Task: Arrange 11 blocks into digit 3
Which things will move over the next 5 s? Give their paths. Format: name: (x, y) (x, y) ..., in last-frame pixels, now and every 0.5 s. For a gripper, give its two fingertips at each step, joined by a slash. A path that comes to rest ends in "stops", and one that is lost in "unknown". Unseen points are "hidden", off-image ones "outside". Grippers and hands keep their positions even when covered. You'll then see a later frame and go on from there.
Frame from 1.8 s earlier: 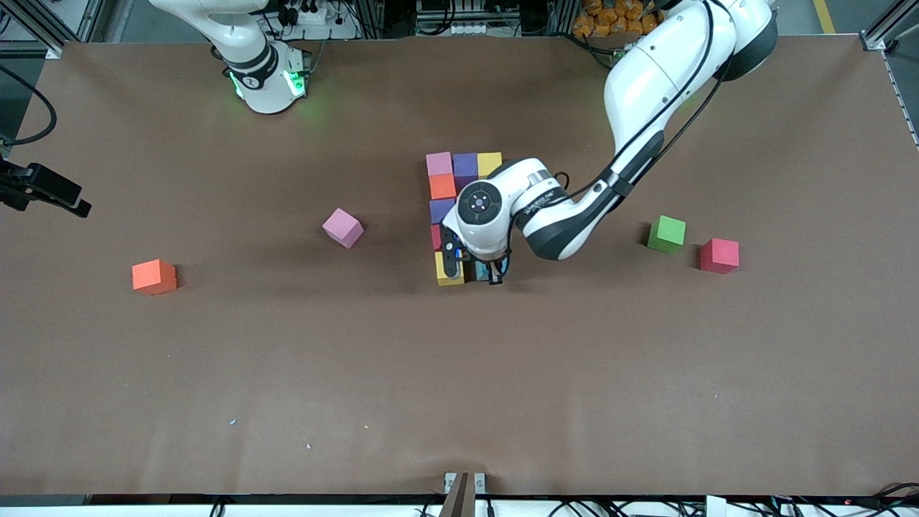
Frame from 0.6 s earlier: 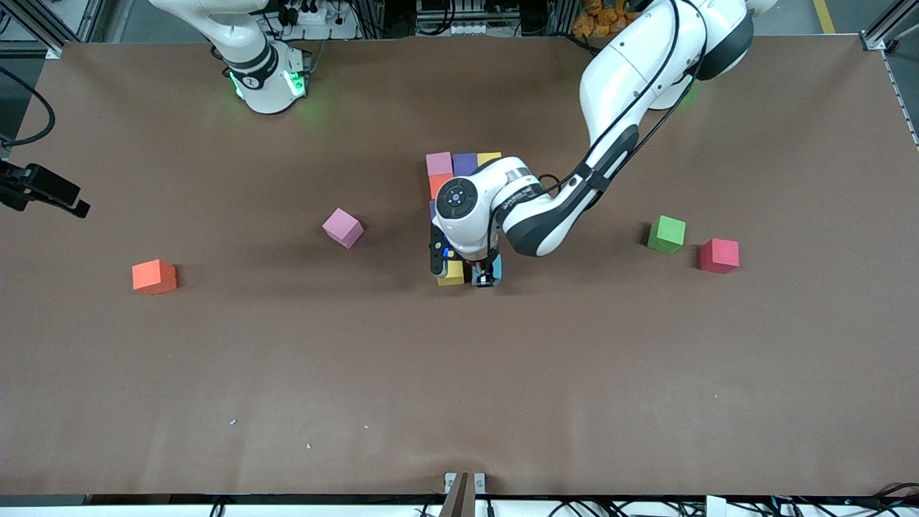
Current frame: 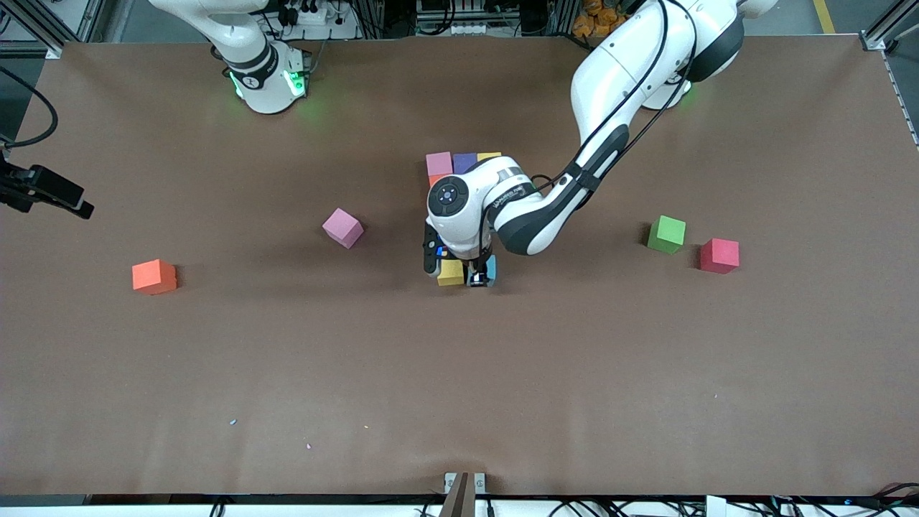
robot's left gripper: (483, 260)/(484, 280) (482, 261)/(483, 280) (481, 260)/(482, 280) (476, 250)/(478, 284) (475, 250)/(476, 285) (481, 232)/(485, 269) (551, 255)/(575, 294) (632, 266)/(676, 289) (689, 254)/(736, 264) (678, 244)/(719, 250) (673, 233)/(712, 244)

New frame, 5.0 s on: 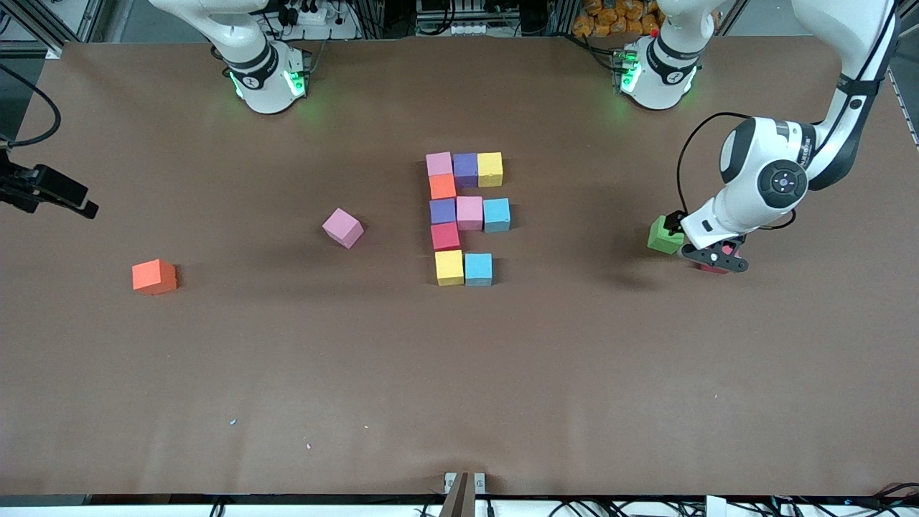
green block: (666, 234) (666, 234) (666, 234) (666, 234) (666, 234) (666, 235) (663, 242) (627, 259) (590, 277) (551, 284) (531, 281)
robot's left gripper: (673, 233)/(712, 244) (671, 232)/(708, 245) (657, 232)/(693, 243) (651, 231)/(687, 242) (648, 227)/(683, 238) (651, 227)/(680, 237) (660, 237)/(680, 244) (626, 255)/(645, 267) (581, 266)/(597, 282) (555, 271)/(564, 291) (535, 265)/(541, 286)

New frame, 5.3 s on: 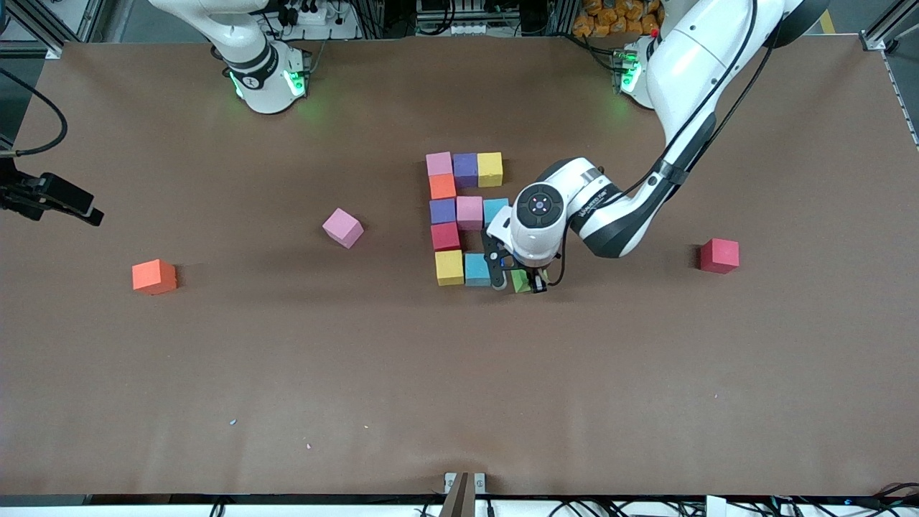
green block: (524, 277) (518, 277) (513, 272) (508, 268) stops
robot's left gripper: (528, 263)/(533, 284) (522, 264)/(526, 284) (515, 260)/(519, 280) (506, 255)/(510, 275) (503, 256)/(507, 276) (502, 256)/(507, 278) (498, 251)/(507, 286) (497, 236)/(513, 271) (539, 228)/(578, 254) (717, 227)/(785, 235) (796, 207)/(864, 204)

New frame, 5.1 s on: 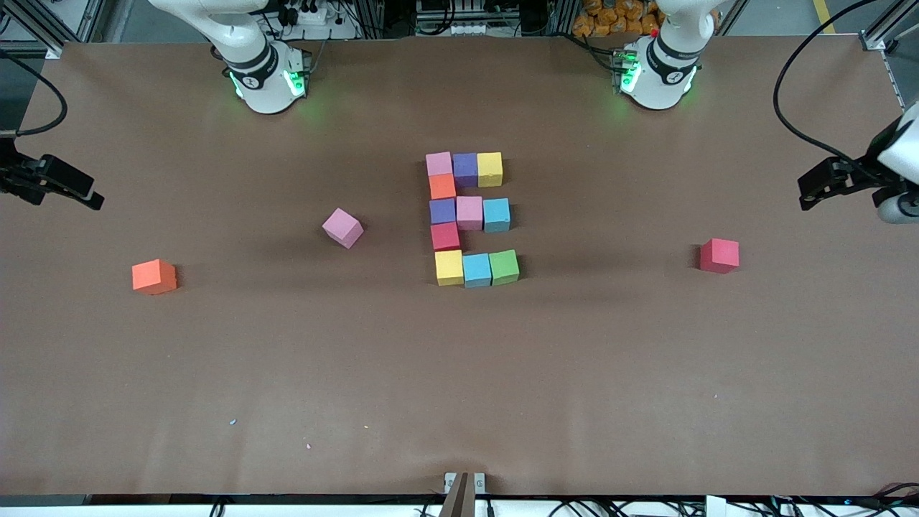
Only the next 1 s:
robot's left gripper: (804, 206)/(871, 202) (808, 188)/(871, 182) (785, 189)/(843, 187)

